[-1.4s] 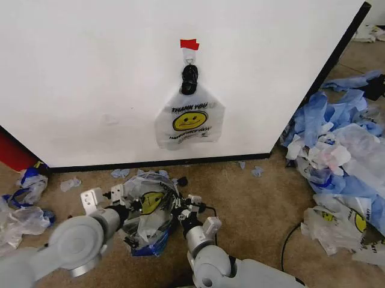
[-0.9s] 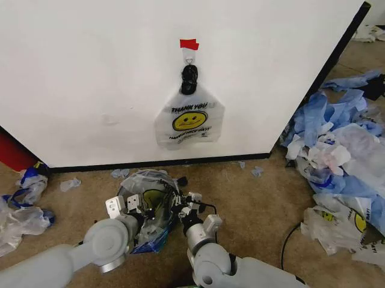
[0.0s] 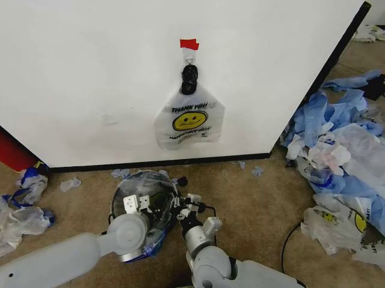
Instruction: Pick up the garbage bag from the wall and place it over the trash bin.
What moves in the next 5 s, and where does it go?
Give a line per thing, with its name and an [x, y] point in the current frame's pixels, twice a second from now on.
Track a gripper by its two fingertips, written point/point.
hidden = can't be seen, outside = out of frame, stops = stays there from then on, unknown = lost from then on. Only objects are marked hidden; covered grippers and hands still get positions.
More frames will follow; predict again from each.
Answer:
robot's left gripper: [158, 211]/[159, 211] [169, 214]/[169, 214] [169, 215]/[169, 215] [154, 214]/[154, 214] [151, 206]/[151, 206] [169, 207]/[170, 207] [169, 209]/[169, 208] [154, 200]/[154, 199] [139, 198]/[139, 198] [141, 175]/[141, 175] [140, 177]/[140, 177]
robot's right gripper: [172, 188]/[172, 188] [174, 188]/[174, 188] [174, 189]/[174, 188] [174, 187]/[173, 187] [170, 191]/[170, 191] [172, 191]/[171, 190] [172, 190]/[171, 190] [174, 189]/[173, 189] [174, 190]/[174, 190] [178, 193]/[177, 193] [181, 195]/[175, 194]

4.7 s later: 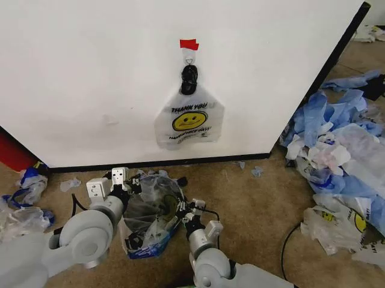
robot's left gripper: [140, 175]/[140, 175] [140, 178]/[140, 178] [138, 165]/[138, 165] [126, 133]/[126, 133] [91, 134]/[107, 133] [32, 151]/[70, 145] [45, 170]/[80, 162] [65, 172]/[95, 165] stops
robot's right gripper: [178, 194]/[178, 194] [183, 195]/[174, 194] [194, 172]/[174, 174] [221, 135]/[201, 137] [277, 108]/[252, 110] [349, 124]/[311, 124] [330, 166]/[295, 163] [311, 172]/[279, 170] stops

